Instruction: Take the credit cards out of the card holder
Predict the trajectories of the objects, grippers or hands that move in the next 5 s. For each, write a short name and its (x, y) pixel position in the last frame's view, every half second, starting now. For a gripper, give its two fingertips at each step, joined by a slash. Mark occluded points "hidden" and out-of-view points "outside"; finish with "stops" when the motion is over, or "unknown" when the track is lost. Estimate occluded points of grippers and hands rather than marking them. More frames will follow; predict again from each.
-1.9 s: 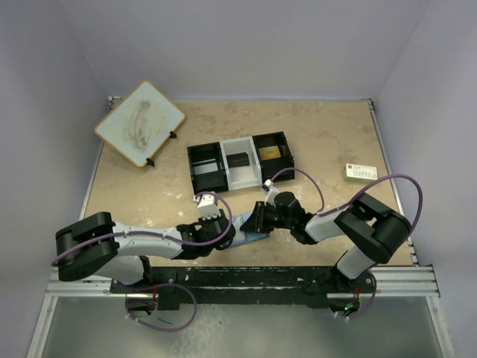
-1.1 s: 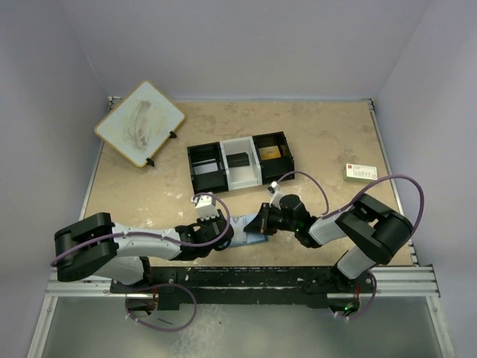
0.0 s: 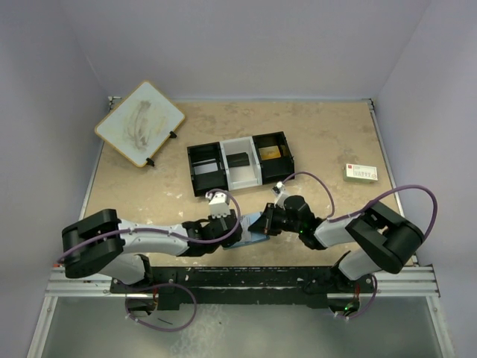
silver credit card: (244, 227) (244, 227) (244, 227) (247, 225) (246, 225) (249, 222) (255, 203) (250, 187) (233, 168) (208, 156) hidden
robot's left gripper: (237, 229)/(242, 228) (237, 229)/(240, 228) (234, 229)/(236, 229) (235, 230)/(237, 230) (236, 230)/(238, 230) (223, 232)/(227, 232) (190, 202)/(210, 197) (139, 187)/(162, 178) (119, 189)/(141, 177) (109, 190)/(130, 175) (108, 190)/(129, 175)
robot's right gripper: (249, 228)/(249, 228) (248, 228)/(249, 228) (246, 228)/(246, 228) (249, 228)/(250, 228) (247, 227)/(247, 227) (251, 224)/(251, 224) (258, 205)/(258, 205) (259, 197)/(259, 197) (241, 172)/(241, 172) (216, 157)/(216, 157) (207, 164)/(207, 164)

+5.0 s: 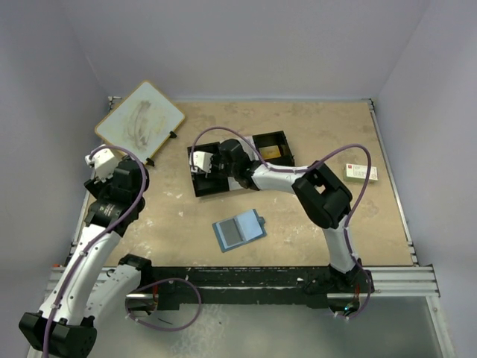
robot's left gripper: (108, 190)/(129, 175) (108, 191)/(129, 175) (108, 191)/(129, 175) (109, 190)/(130, 175) (110, 190)/(131, 175) (112, 190)/(133, 175) (113, 190)/(134, 176) (113, 190)/(134, 176) (114, 190)/(135, 176) (117, 190)/(138, 176) (172, 195)/(185, 187)
robot's right gripper: (208, 164)/(208, 164) (207, 158)/(207, 158) (208, 163)/(208, 160) (205, 167)/(205, 159) (209, 150)/(220, 137) (227, 208)/(242, 201) (222, 228)/(239, 220) (219, 231)/(235, 223) (219, 231)/(231, 225) (218, 230)/(228, 226) (219, 227)/(227, 225)

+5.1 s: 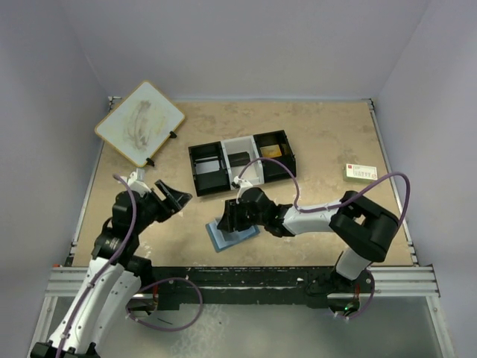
robot's left gripper: (179, 203)/(189, 195) (190, 218)/(200, 210) (212, 225)/(220, 221) (219, 229)/(225, 227) (220, 229)/(226, 227) (219, 229)/(225, 228) (220, 229)/(226, 227) (213, 236)/(220, 234) (223, 235)/(227, 234) (230, 233)/(231, 232) (241, 228)/(247, 227)
robot's right gripper: (218, 227)/(226, 225) (217, 226)/(225, 224) (217, 226)/(225, 224) (217, 226)/(226, 224) (217, 226)/(226, 224) (217, 226)/(226, 224) (218, 225)/(227, 224) (218, 225)/(226, 224) (218, 225)/(226, 224) (220, 223)/(232, 221) (243, 211)/(258, 211)

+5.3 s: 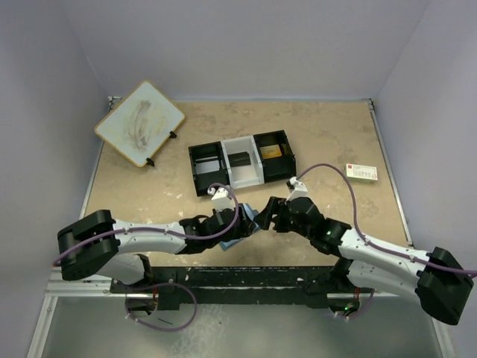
blue card holder: (236, 227) (236, 227) (236, 226) (236, 226) (246, 224) (253, 228) (257, 231) stops
robot's left gripper: (243, 225)/(255, 224) (234, 215)/(249, 212) (241, 217)/(256, 214) (223, 205)/(240, 202) (228, 226)/(234, 225) (248, 247)/(253, 247) (255, 251)/(259, 251) (237, 245)/(242, 245) (231, 214)/(240, 214) (236, 218)/(243, 220) (236, 219)/(240, 220)
robot's right gripper: (254, 218)/(269, 219) (254, 226)/(265, 227) (255, 224)/(264, 226) (250, 229)/(261, 231) (247, 226)/(259, 228) (253, 220)/(266, 222) (255, 221)/(264, 223) (253, 227)/(260, 231) (256, 226)/(265, 230) (263, 235)/(272, 239) (254, 234)/(263, 238)

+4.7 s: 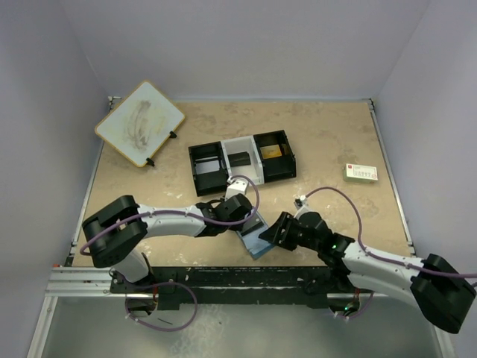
black credit card: (250, 225) (250, 226) (251, 227) (251, 228) (252, 229) (253, 230) (257, 234) hidden hidden hidden hidden
robot's left gripper: (237, 219)/(243, 220) (236, 221)/(239, 221) (237, 226)/(239, 226) (238, 228)/(240, 228) (238, 228)/(240, 228) (237, 227)/(239, 227) (235, 227)/(239, 227) (255, 227)/(259, 227) (250, 226)/(253, 227) stops
robot's right gripper: (260, 237)/(268, 241) (256, 231)/(265, 235) (261, 232)/(270, 235) (258, 231)/(261, 234) (258, 229)/(259, 231) (258, 229)/(258, 229) (263, 235)/(263, 235) (263, 235)/(263, 235) (262, 233)/(263, 233) (259, 233)/(260, 234) (256, 232)/(256, 232)

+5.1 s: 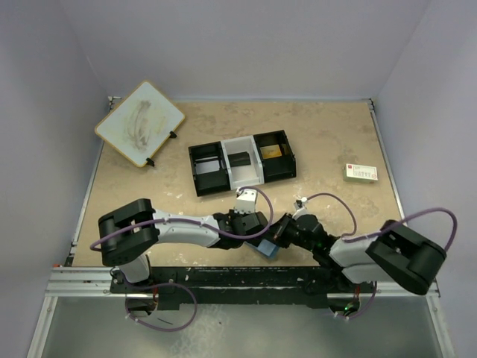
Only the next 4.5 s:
black credit card: hidden (267, 241) (272, 232) (274, 209) (258, 180) (241, 159) (239, 159) hidden hidden hidden
robot's left gripper: (247, 226)/(249, 227) (244, 227)/(246, 227) (241, 225)/(243, 225) (221, 204)/(227, 204) (169, 184)/(187, 178) (144, 183)/(164, 175) (134, 182)/(154, 173) stops
robot's right gripper: (258, 233)/(258, 233) (264, 235)/(265, 235) (269, 233)/(269, 233) (275, 209)/(275, 209) (266, 189)/(266, 189) (249, 156)/(249, 156) (244, 152)/(244, 152) (244, 154)/(244, 154) (239, 162)/(241, 157) (237, 157)/(241, 151)

